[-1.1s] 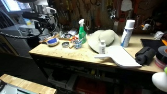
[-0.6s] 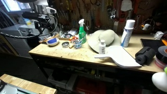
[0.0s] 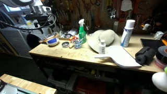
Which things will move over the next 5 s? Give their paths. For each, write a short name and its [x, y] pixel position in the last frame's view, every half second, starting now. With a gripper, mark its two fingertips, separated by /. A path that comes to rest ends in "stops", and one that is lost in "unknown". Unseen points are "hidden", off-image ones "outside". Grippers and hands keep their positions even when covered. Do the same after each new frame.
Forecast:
small metal screw: [61, 46] [61, 46] [61, 46] [61, 46] [61, 46] [61, 46] [61, 46] [61, 46] [60, 46] [60, 44] [63, 42]
gripper: [53, 32]/[44, 34] [58, 35]/[50, 39] [60, 38]/[52, 42] [60, 39]/[52, 41] [60, 38]/[53, 41] [61, 41]/[58, 43] [62, 43]/[60, 45] [63, 45]/[61, 46] [62, 45]/[62, 46] [58, 43]/[57, 43] [63, 40]/[62, 40]

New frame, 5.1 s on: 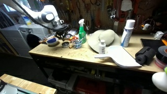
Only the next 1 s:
gripper: [64, 41]/[63, 41] [66, 41]/[62, 43] [64, 38]/[57, 41]

